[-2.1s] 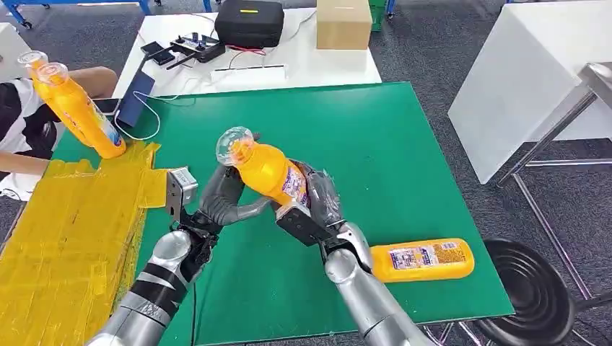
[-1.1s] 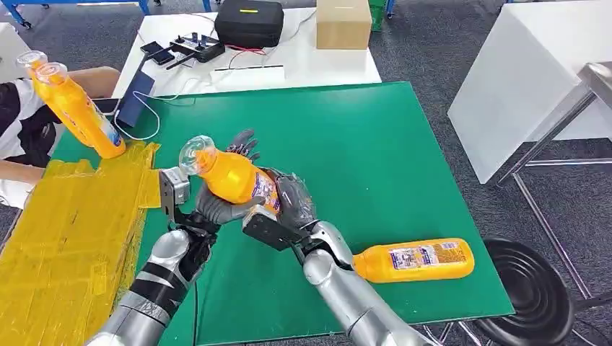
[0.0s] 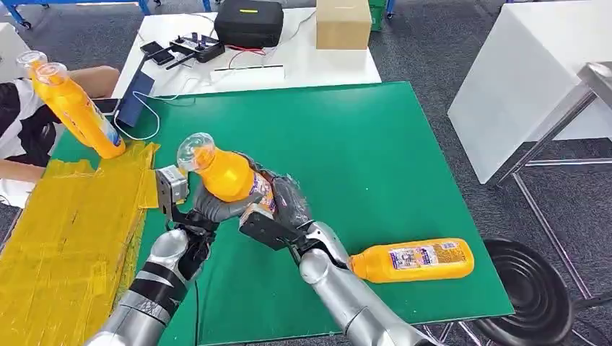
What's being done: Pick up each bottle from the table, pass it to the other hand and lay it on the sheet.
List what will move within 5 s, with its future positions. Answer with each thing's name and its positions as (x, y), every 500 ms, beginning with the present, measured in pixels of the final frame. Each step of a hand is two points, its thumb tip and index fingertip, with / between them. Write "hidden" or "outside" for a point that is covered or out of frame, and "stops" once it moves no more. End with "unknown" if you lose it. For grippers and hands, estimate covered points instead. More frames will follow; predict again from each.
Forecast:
orange detergent bottle: (232, 179) (185, 178) (138, 178) (129, 186) (128, 197) (128, 204) (129, 207) (97, 193) (54, 167) (50, 128) (51, 128)
left robot hand: (262, 195)/(248, 156) (212, 195)/(203, 154) (163, 194)/(159, 152) (154, 203)/(146, 162) (155, 214)/(142, 174) (165, 218)/(142, 177) (183, 208)/(153, 168) (189, 201)/(159, 155) (193, 202)/(163, 146) (212, 216)/(182, 155) (215, 224)/(185, 161)
right robot hand: (246, 212)/(255, 167) (270, 213)/(276, 159) (294, 214)/(297, 151) (308, 215)/(311, 150) (320, 216)/(324, 151) (322, 217)/(326, 151) (319, 215)/(324, 149) (323, 219)/(324, 154) (345, 237)/(338, 172) (424, 287)/(405, 220) (435, 293)/(419, 229)
human hand: outside outside outside outside (24, 132)/(28, 145) (49, 155)/(54, 174) (81, 175)/(86, 195) (61, 168)/(73, 191) (26, 152)/(48, 183) (48, 142)/(80, 159) outside

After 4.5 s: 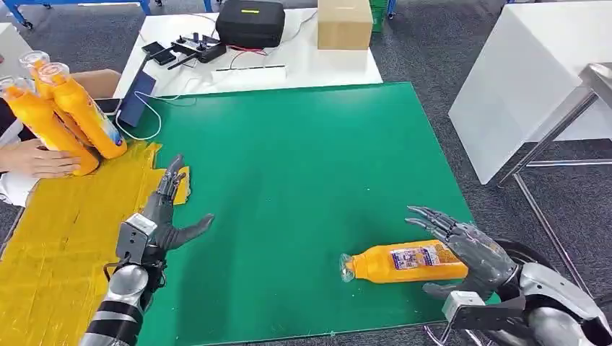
orange detergent bottle: (410, 262) (410, 262) (410, 262) (410, 262) (409, 259) (401, 253) (400, 250) (409, 253) (410, 254) (388, 244) (343, 222)
left robot hand: (212, 216)/(182, 155) (215, 224)/(185, 161) (218, 231)/(189, 167) (221, 239)/(192, 173) (222, 237)/(195, 171) (226, 233)/(199, 167) (229, 226)/(201, 161) (232, 224)/(205, 159) (233, 223)/(208, 158) (234, 224)/(209, 158) (243, 223)/(219, 156)
right robot hand: (424, 287)/(405, 220) (435, 293)/(419, 229) (446, 299)/(433, 238) (457, 306)/(447, 247) (446, 286)/(446, 231) (425, 267)/(424, 215) (422, 261)/(415, 216) (435, 265)/(428, 223) (439, 267)/(431, 227) (418, 261)/(411, 219) (372, 249)/(371, 204)

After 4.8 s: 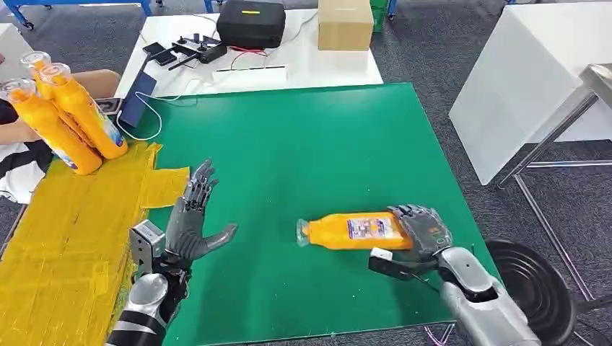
orange detergent bottle: (361, 230) (316, 209) (271, 187) (243, 179) (230, 181) (230, 182) (181, 158) (121, 164) (110, 185) (125, 198) (136, 201)
left robot hand: (236, 226)/(210, 160) (253, 220)/(231, 150) (269, 214)/(252, 140) (271, 210)/(255, 135) (258, 206)/(258, 150) (260, 206)/(251, 157) (195, 175)/(176, 138) (140, 178)/(121, 141) (132, 194)/(111, 162) (151, 207)/(129, 163) (164, 209)/(142, 165)
right robot hand: (393, 251)/(388, 207) (339, 244)/(345, 199) (285, 237)/(302, 190) (255, 235)/(276, 186) (245, 232)/(266, 185) (246, 232)/(265, 184) (263, 234)/(286, 171) (280, 228)/(307, 160) (285, 226)/(313, 158) stops

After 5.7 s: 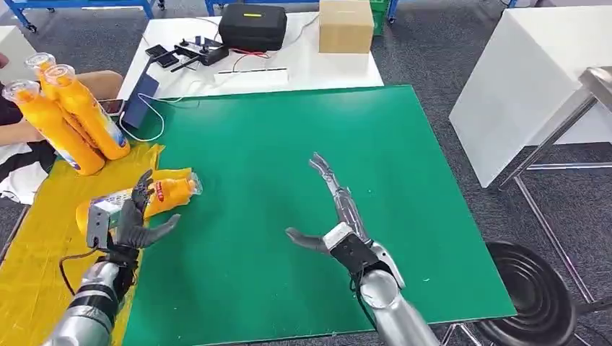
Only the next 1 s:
left robot hand: (179, 215)/(151, 170) (211, 235)/(182, 175) (235, 258)/(216, 191)
right robot hand: (286, 230)/(310, 161) (303, 249)/(336, 180) (321, 254)/(347, 194)

